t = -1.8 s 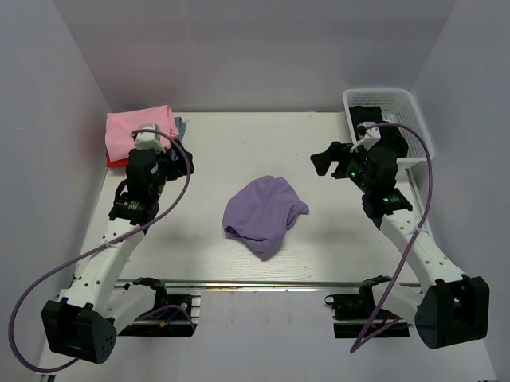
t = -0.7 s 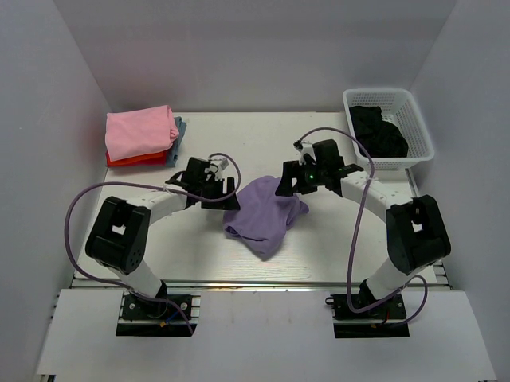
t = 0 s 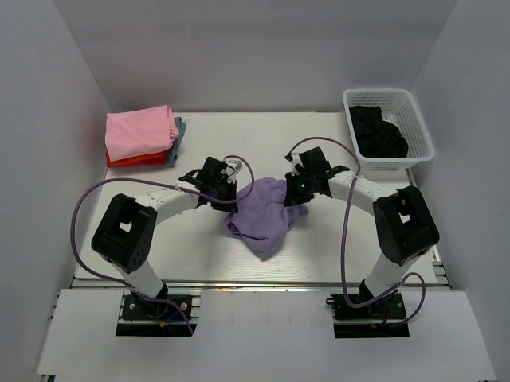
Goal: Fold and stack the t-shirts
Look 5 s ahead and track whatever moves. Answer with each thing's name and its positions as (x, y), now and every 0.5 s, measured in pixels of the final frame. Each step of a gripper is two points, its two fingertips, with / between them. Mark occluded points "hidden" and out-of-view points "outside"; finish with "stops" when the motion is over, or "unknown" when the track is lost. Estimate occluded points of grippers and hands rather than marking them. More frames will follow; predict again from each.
purple t-shirt: (264, 216) (261, 175) (260, 131) (261, 133) (258, 163) (255, 178) stops
robot's left gripper: (237, 210)/(238, 210) (233, 181)/(233, 181) (214, 112)/(214, 112) (207, 99)/(207, 99) (222, 125)/(222, 125) (227, 157)/(227, 157) (205, 139)/(229, 139) (176, 159)/(202, 152) (185, 182)/(207, 175) (191, 182)/(205, 178) (201, 176)/(201, 176)
robot's right gripper: (285, 204)/(286, 204) (283, 160)/(283, 160) (296, 103)/(296, 103) (316, 87)/(316, 87) (297, 116)/(297, 116) (285, 148)/(285, 148) (275, 141)/(295, 138) (277, 155)/(297, 149) (277, 182)/(295, 177) (272, 209)/(289, 200) (263, 236)/(278, 223)

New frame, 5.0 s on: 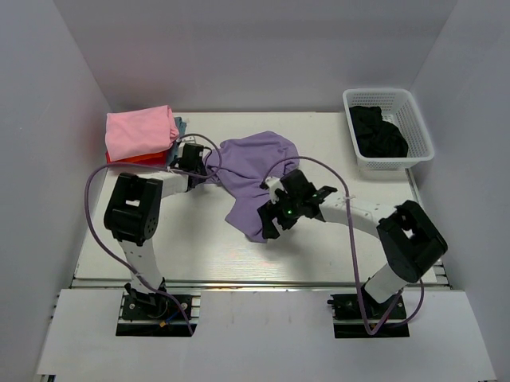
purple t-shirt: (254, 177) (253, 177) (249, 172) (244, 159) (264, 137) (274, 129) (275, 161) (279, 207) (268, 204) (259, 200) (260, 192)
robot's left gripper: (201, 176)/(201, 176) (197, 183)/(197, 183) (188, 159)/(188, 159) (160, 125)/(160, 125) (116, 84)/(116, 84) (70, 64)/(70, 64) (16, 87)/(16, 87) (42, 92)/(42, 92) (155, 119)/(155, 119) (173, 133)/(173, 133) (180, 112)/(180, 112)
robot's right gripper: (263, 236)/(277, 223) (259, 238)/(263, 233) (276, 197)/(276, 197) (323, 133)/(323, 133) (393, 64)/(393, 64) (475, 2)/(475, 2) outside outside (346, 83)/(346, 83) (340, 104)/(340, 104) (343, 91)/(343, 91)

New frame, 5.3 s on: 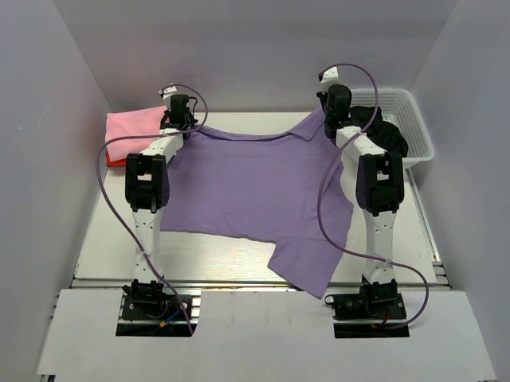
purple t-shirt: (262, 193) (262, 195) (261, 196) (263, 203) (264, 208) (264, 208) (264, 208) (264, 209) (264, 211) (264, 215) (265, 216)
robot's left gripper: (186, 117)/(186, 117) (187, 114)/(187, 114) (184, 129)/(184, 129) (176, 139)/(176, 139) (172, 151)/(172, 151) (157, 183)/(176, 174) (179, 162)/(202, 154) (192, 163)/(214, 156) (179, 182)/(201, 173) (169, 196)/(192, 185) (163, 172)/(186, 161)
robot's right gripper: (335, 96)/(335, 96) (333, 103)/(333, 103) (336, 120)/(336, 120) (341, 148)/(341, 148) (341, 178)/(341, 178) (337, 209)/(361, 215) (310, 162)/(332, 165) (309, 156)/(329, 161) (313, 154)/(333, 160) (308, 145)/(328, 146) (302, 148)/(323, 145)

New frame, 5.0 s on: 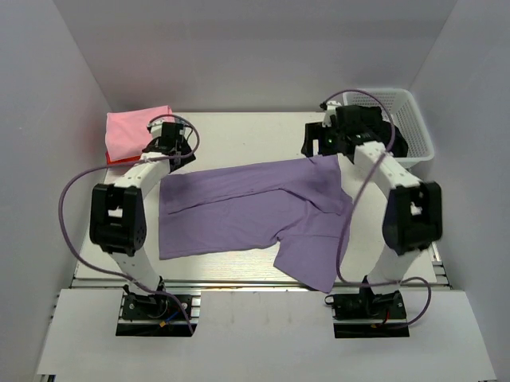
purple t-shirt: (265, 216) (265, 216) (262, 210) (262, 210) (262, 210) (262, 210) (262, 210) (261, 206) (256, 199) (255, 192) (253, 186)
robot's left gripper: (163, 170)/(186, 158) (172, 191)/(195, 180) (175, 180)/(197, 170) (163, 175)/(187, 162) (152, 256)/(173, 237) (154, 244)/(166, 229) (161, 230)/(161, 230) (162, 224)/(162, 224) (162, 211)/(162, 211) (162, 196)/(162, 196) (163, 188)/(163, 188)
robot's right gripper: (302, 150)/(324, 147) (307, 192)/(329, 193) (305, 186)/(326, 187) (310, 179)/(334, 178) (293, 249)/(314, 240) (296, 275)/(317, 264) (304, 279)/(316, 271) (306, 264)/(306, 264) (302, 221)/(302, 221) (308, 187)/(308, 187) (305, 161)/(305, 161)

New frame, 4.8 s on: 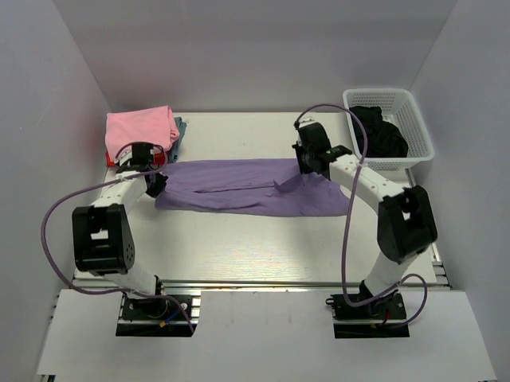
purple t-shirt: (253, 186) (253, 185) (253, 185) (253, 184) (253, 184) (250, 190) (239, 209) (237, 211) (237, 211) (262, 187) (276, 177)
robot's left gripper: (162, 189)/(162, 189) (156, 188)/(167, 172) (152, 188)/(168, 169) (157, 183)/(175, 164) (179, 170)/(200, 156) (191, 197)/(213, 187) (234, 256)/(255, 254) (225, 216)/(249, 218) (183, 223)/(211, 216) (188, 222)/(216, 216) (208, 217)/(235, 215)
robot's right gripper: (305, 165)/(305, 165) (294, 153)/(313, 150) (294, 171)/(317, 167) (283, 154)/(304, 151) (294, 165)/(316, 165) (292, 183)/(312, 187) (262, 140)/(276, 141) (255, 153)/(273, 148) (246, 202)/(266, 200) (259, 159)/(279, 162) (293, 152)/(314, 152)

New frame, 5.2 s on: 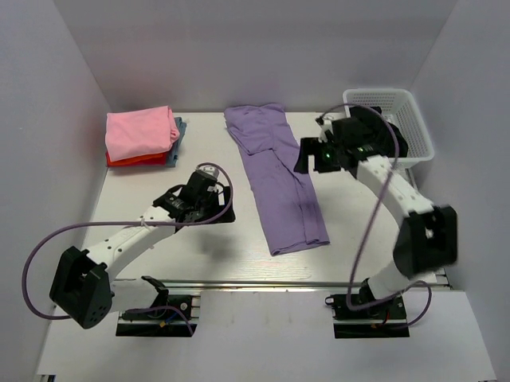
robot's left gripper: (209, 218)/(235, 217) (212, 220)/(238, 220) (212, 222)/(237, 222) (212, 223)/(237, 223) (214, 224)/(239, 224) stops
robot's right gripper: (295, 169)/(316, 167) (301, 227)/(320, 230) (307, 231)/(315, 232) (310, 231)/(310, 231) (309, 233)/(320, 234) (313, 230)/(313, 230) (302, 237)/(302, 237) (291, 247)/(298, 244) (281, 211)/(303, 204) (277, 195)/(299, 190) (259, 202)/(277, 196)

